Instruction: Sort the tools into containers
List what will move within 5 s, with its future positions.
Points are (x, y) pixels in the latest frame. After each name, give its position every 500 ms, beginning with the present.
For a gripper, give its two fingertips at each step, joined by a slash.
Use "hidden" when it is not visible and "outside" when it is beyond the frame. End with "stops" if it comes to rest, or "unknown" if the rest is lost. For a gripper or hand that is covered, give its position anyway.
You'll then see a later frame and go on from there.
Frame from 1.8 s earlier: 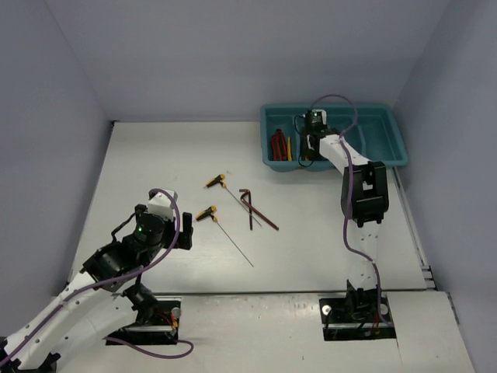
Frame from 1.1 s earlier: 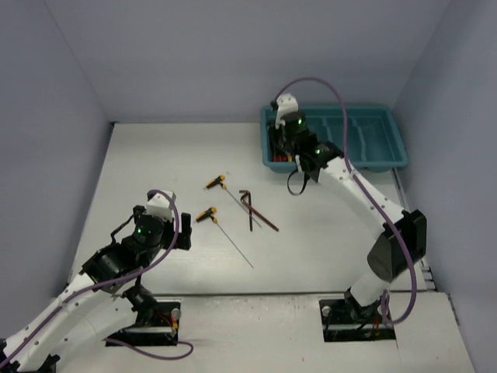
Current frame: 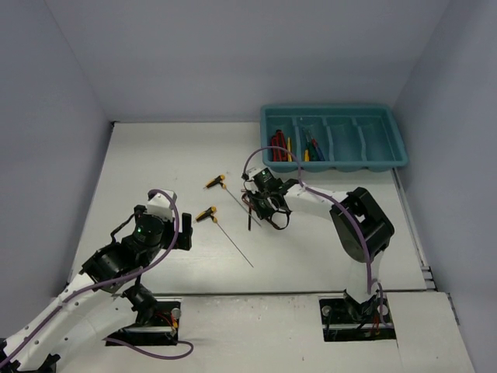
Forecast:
large brown L-shaped hex key: (259, 211) (250, 192) (331, 142) (342, 141) stops
robot's right gripper: (260, 216)/(262, 215) (252, 195)/(253, 195) (336, 128)/(337, 128) (341, 140)/(342, 140) (339, 136)/(348, 136) (283, 141)/(291, 137) (252, 214)/(256, 212) (249, 216)/(253, 214) (248, 213)/(251, 211) (249, 208)/(252, 205) (252, 206)/(256, 204)

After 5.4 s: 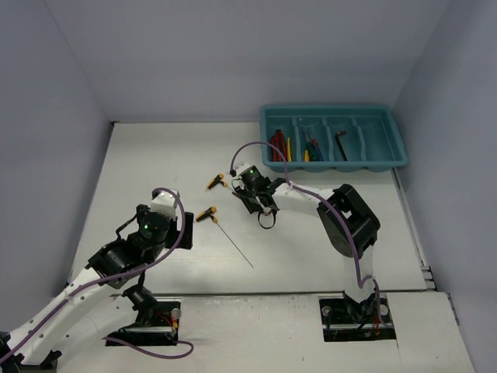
slim brown L-shaped hex key: (254, 206) (254, 206) (254, 206) (254, 206) (254, 206) (254, 206) (254, 206) (254, 205) (253, 204) (241, 218) (277, 140)
yellow-black T-handle hex driver: (233, 191) (233, 191) (233, 191) (233, 191) (233, 191) (233, 191) (233, 191) (233, 191) (235, 188) (240, 182) (240, 182)
robot's right gripper: (251, 207)/(256, 203) (249, 204)/(253, 201) (250, 206)/(252, 203) (250, 206)/(252, 204) (248, 204)/(252, 201) (231, 184)/(233, 182) (233, 196)/(235, 194) (233, 198)/(236, 196) (260, 210)/(263, 208) (249, 224)/(249, 224) (284, 137)/(284, 137)

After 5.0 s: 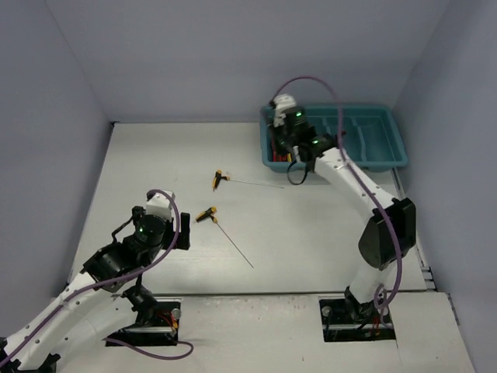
slim brown L-shaped hex key: (277, 140) (342, 135) (342, 148) stops
yellow-black T-handle hex driver: (222, 231) (222, 231) (222, 231) (222, 231) (222, 231) (219, 232) (323, 137) (377, 130) (381, 138) stops
robot's left gripper: (159, 224)/(188, 228) (160, 224)/(189, 228) (160, 224)/(189, 229) (148, 213)/(179, 216) (140, 217)/(171, 219) (136, 220)/(168, 222) (142, 217)/(173, 220) (152, 219)/(183, 221) (157, 222)/(187, 223) (152, 219)/(182, 221) (148, 220)/(178, 224)
robot's right gripper: (276, 145)/(276, 145) (343, 134)/(343, 134) (336, 134)/(347, 134) (239, 170)/(250, 164) (214, 226)/(223, 219) (213, 218)/(214, 217) (304, 124)/(306, 123) (378, 119)/(379, 119) (370, 129)/(383, 130) (290, 101)/(308, 93) (238, 176)/(248, 165)

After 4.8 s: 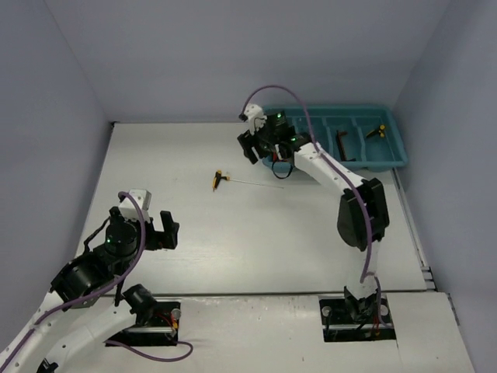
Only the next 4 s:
yellow-black T-handle hex driver: (240, 182) (240, 182) (235, 188) (269, 161) (349, 120) (370, 137) (370, 143) stops
robot's left gripper: (149, 219)/(179, 222) (148, 223)/(177, 226) (147, 225)/(176, 227) (146, 226)/(175, 228) (150, 225)/(180, 226) (149, 226)/(179, 224) (149, 215)/(180, 215) (142, 206)/(174, 209) (145, 205)/(178, 208)
robot's right gripper: (245, 154)/(257, 144) (230, 188)/(239, 178) (223, 181)/(226, 178) (220, 172)/(221, 171) (368, 110)/(370, 110) (366, 130)/(376, 129) (378, 108)/(398, 111) (404, 171)/(440, 184) (390, 195)/(427, 207)

